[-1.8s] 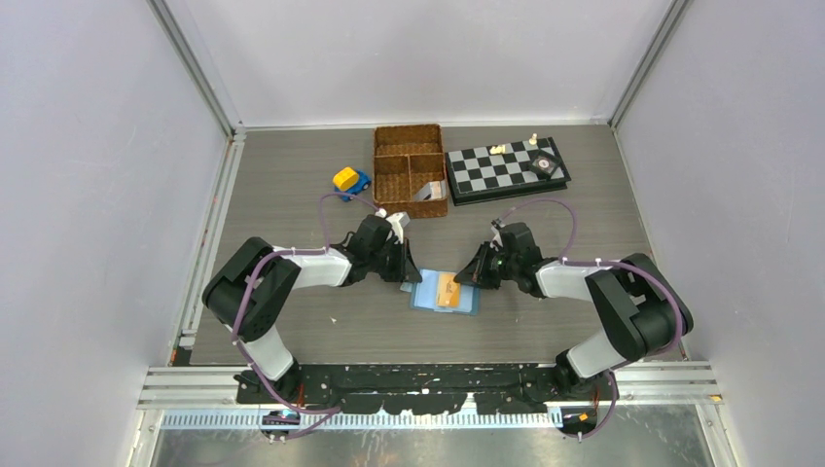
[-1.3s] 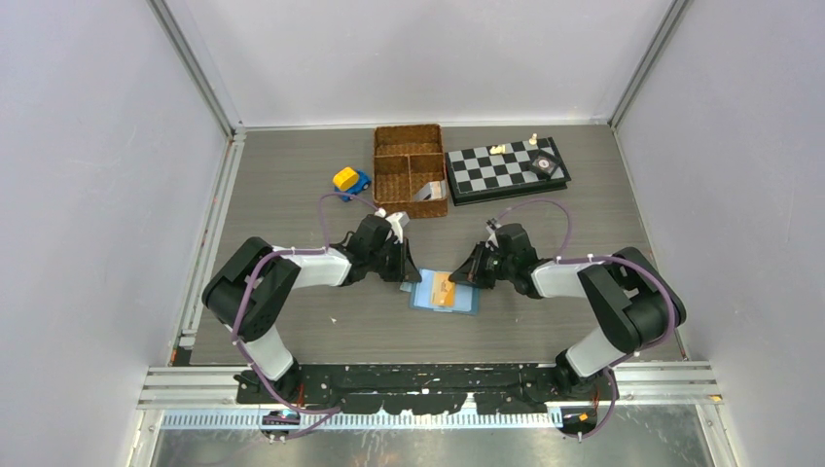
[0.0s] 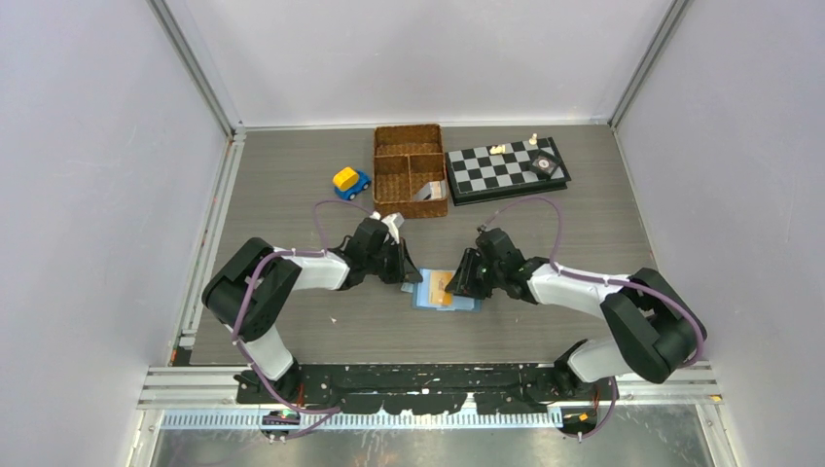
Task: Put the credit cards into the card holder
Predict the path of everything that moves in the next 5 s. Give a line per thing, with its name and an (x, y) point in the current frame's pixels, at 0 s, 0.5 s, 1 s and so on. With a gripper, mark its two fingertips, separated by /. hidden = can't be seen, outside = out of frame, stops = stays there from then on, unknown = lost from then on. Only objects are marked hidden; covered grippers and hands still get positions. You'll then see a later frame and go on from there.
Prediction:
robot's left gripper: (420, 278)/(421, 278) (417, 279)/(420, 279) (406, 282)/(419, 280) (386, 272)/(411, 271) (358, 250)/(390, 252) (353, 254)/(386, 256) stops
robot's right gripper: (447, 289)/(454, 292) (437, 289)/(443, 290) (436, 281)/(452, 283) (445, 227)/(473, 229) (430, 193)/(458, 194) (423, 192)/(451, 192) (427, 195)/(454, 194) (432, 190)/(459, 190) (435, 190)/(458, 189) (439, 190)/(458, 186) (427, 189)/(454, 182)

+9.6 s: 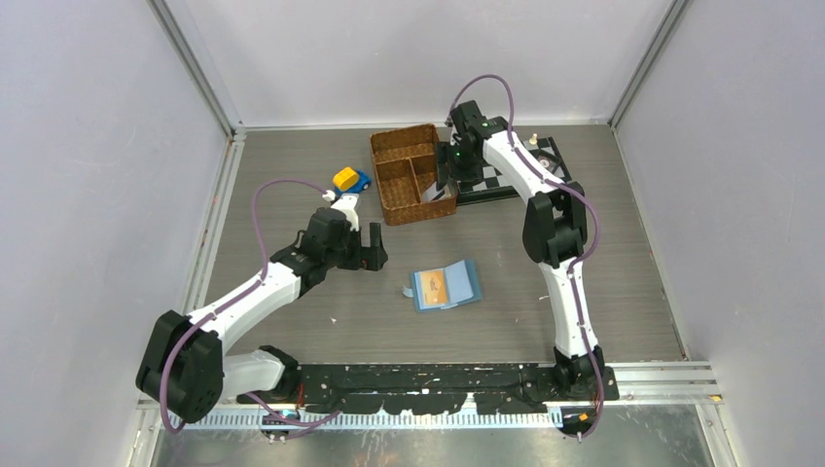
robot's left gripper: (352, 253)/(386, 256) (352, 253)/(386, 256) (353, 253)/(386, 256) (362, 237)/(394, 240) (402, 191)/(431, 197) (424, 178)/(445, 194) (427, 157)/(444, 175) (425, 175)/(446, 182) (423, 183)/(442, 187) stops
robot's right gripper: (440, 188)/(462, 188) (443, 187)/(459, 186) (447, 185)/(461, 184) (452, 187)/(462, 186) (447, 188)/(456, 187) (444, 191)/(456, 190) (454, 187)/(468, 186) (468, 190)/(483, 191) (475, 196)/(491, 196) stops

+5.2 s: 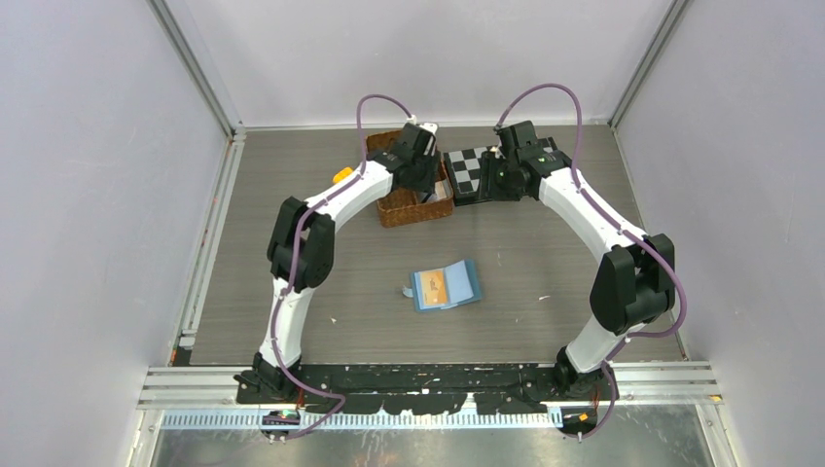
white credit card: (431, 192) (432, 192) (429, 193) (419, 194) (428, 226) (438, 261) (445, 282) (449, 292) (443, 270) (439, 253) (437, 254)
robot's left gripper: (421, 185)/(433, 187) (418, 187)/(423, 188) (412, 190)/(416, 191) (408, 186)/(408, 186) (410, 185)/(410, 185) (421, 252)/(421, 252) (437, 279)/(438, 279) (434, 276)/(435, 276) (433, 257)/(443, 266) (436, 259)/(440, 263) (434, 258)/(434, 259)
robot's right gripper: (479, 196)/(495, 197) (480, 196)/(495, 197) (480, 196)/(495, 197) (481, 196)/(497, 197) (474, 200)/(497, 201) (456, 241)/(474, 241) (442, 279)/(453, 277) (445, 282)/(446, 282) (442, 259)/(442, 259) (441, 246)/(441, 246) (441, 248)/(450, 248)

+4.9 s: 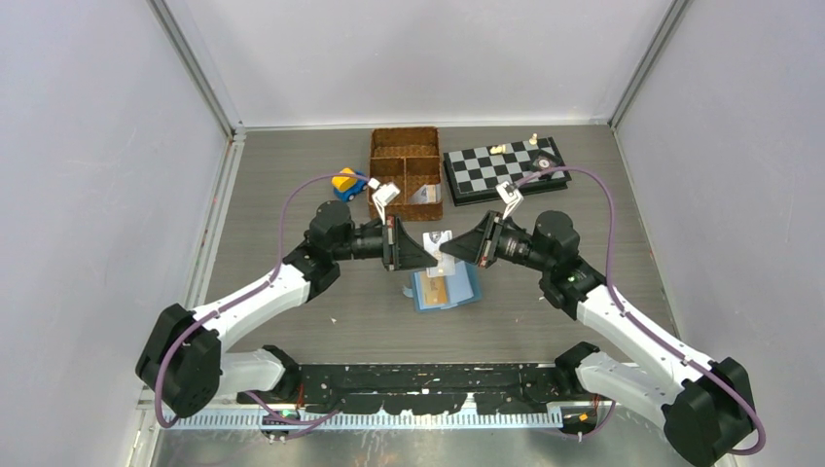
white credit card: (438, 253) (430, 260) (432, 278) (432, 284) (434, 285) (439, 287) (443, 288) stops
robot's left gripper: (435, 259)/(436, 259) (427, 265)/(428, 265) (430, 283)/(430, 283) (430, 288)/(430, 288) (431, 289)/(431, 289) (440, 293)/(440, 293) (444, 292)/(444, 292) stops
robot's right gripper: (442, 246)/(443, 245) (459, 264)/(470, 267) (462, 281)/(474, 284) (462, 286)/(475, 288) (472, 292)/(474, 293) (478, 292)/(478, 292) stops

